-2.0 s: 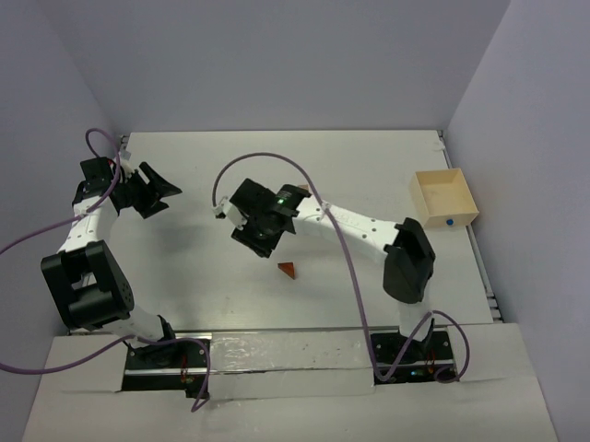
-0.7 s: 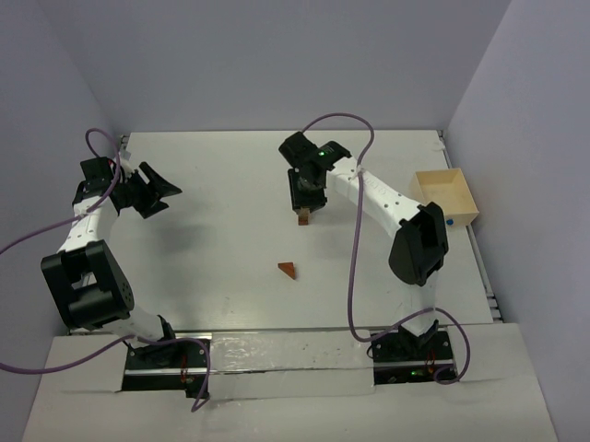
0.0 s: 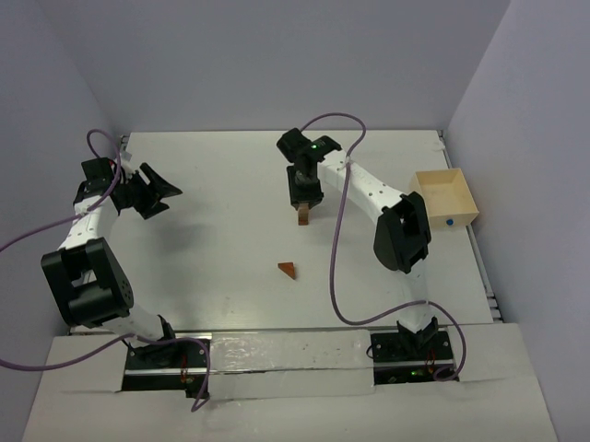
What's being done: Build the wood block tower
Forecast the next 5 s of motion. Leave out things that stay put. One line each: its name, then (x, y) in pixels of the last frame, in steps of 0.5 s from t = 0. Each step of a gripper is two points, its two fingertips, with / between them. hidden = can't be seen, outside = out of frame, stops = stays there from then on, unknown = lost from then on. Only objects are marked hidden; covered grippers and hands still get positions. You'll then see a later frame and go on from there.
robot's left gripper: (169, 205)/(181, 191) (169, 205)/(181, 191) (169, 205)/(181, 191) (169, 205)/(181, 191) (169, 205)/(181, 191) (169, 205)/(181, 191) (169, 206)/(181, 191) (169, 206)/(181, 191) (170, 203)/(183, 190) (179, 198)/(194, 188) (178, 198)/(193, 188)
robot's right gripper: (298, 208)/(309, 207) (299, 209)/(310, 209) (299, 209)/(310, 208) (301, 208)/(311, 207) (301, 208)/(311, 207) (300, 209)/(311, 208) (296, 210)/(313, 209) (293, 211)/(317, 209) (295, 223)/(316, 215) (288, 263)/(302, 254) (275, 272)/(289, 264)

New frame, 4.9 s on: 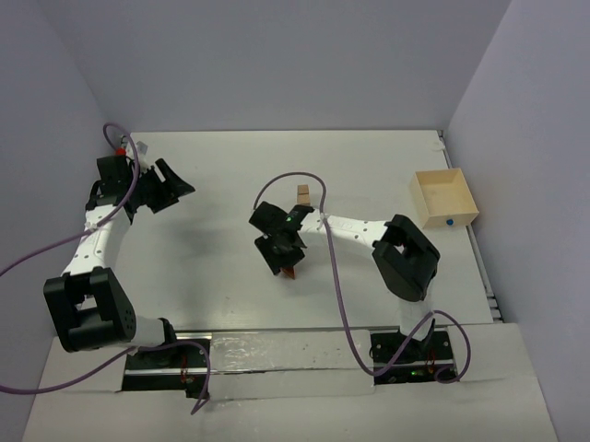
reddish-brown triangular block: (288, 270) (288, 270) (288, 270) (288, 269) (291, 265) hidden hidden (287, 242) (287, 248) (288, 253) (287, 256)
robot's left gripper: (178, 198)/(193, 188) (179, 199)/(194, 189) (179, 200)/(194, 189) (181, 201)/(195, 191) (188, 199)/(201, 190) (223, 211)/(232, 206) (248, 227)/(257, 227) (265, 235)/(275, 241) (275, 235)/(287, 248) (279, 244)/(290, 257) (281, 245)/(289, 255)
robot's right gripper: (276, 273)/(289, 265) (280, 268)/(294, 260) (285, 270)/(296, 264) (286, 271)/(293, 267) (290, 267)/(297, 263) (296, 246)/(300, 239) (295, 235)/(298, 228) (292, 246)/(295, 239) (290, 251)/(292, 244) (290, 255)/(292, 249) (289, 257)/(291, 251)

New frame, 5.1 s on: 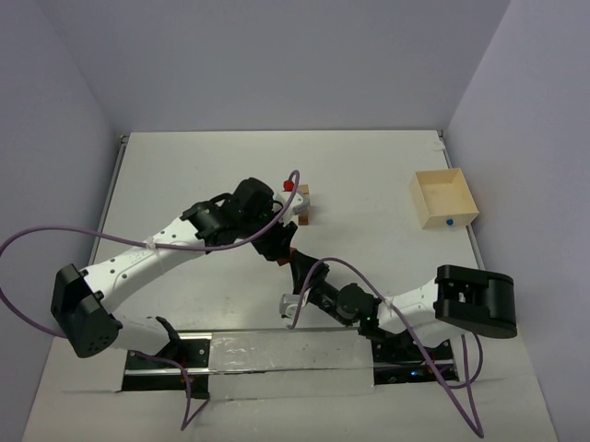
reddish-brown triangular block: (287, 257) (286, 257) (286, 257) (285, 254) (284, 252) (290, 223) (297, 190) (294, 180) (300, 189) (302, 191) (304, 191)
robot's left gripper: (281, 244)/(289, 254) (282, 245)/(293, 261) (285, 250)/(290, 257) (285, 250)/(289, 258) (279, 252)/(285, 259) (294, 192)/(304, 194) (299, 184)/(308, 184) (289, 175)/(298, 174) (295, 184)/(304, 183) (297, 185)/(306, 184) (300, 186)/(309, 185)
robot's right gripper: (289, 258)/(291, 252) (289, 258)/(291, 252) (288, 258)/(291, 252) (288, 259)/(291, 252) (301, 263)/(311, 245) (334, 241)/(359, 226) (349, 215)/(380, 206) (357, 204)/(389, 199) stops

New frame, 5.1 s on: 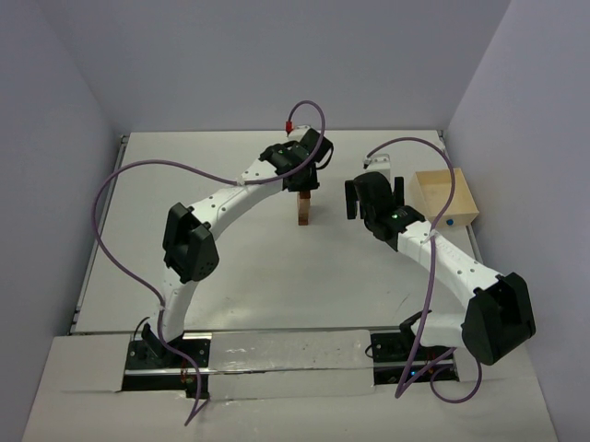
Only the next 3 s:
robot's left gripper: (299, 186)/(308, 185) (299, 186)/(308, 185) (298, 188)/(307, 187) (298, 188)/(307, 187) (299, 189)/(307, 188) (294, 189)/(312, 188) (288, 184)/(318, 185)

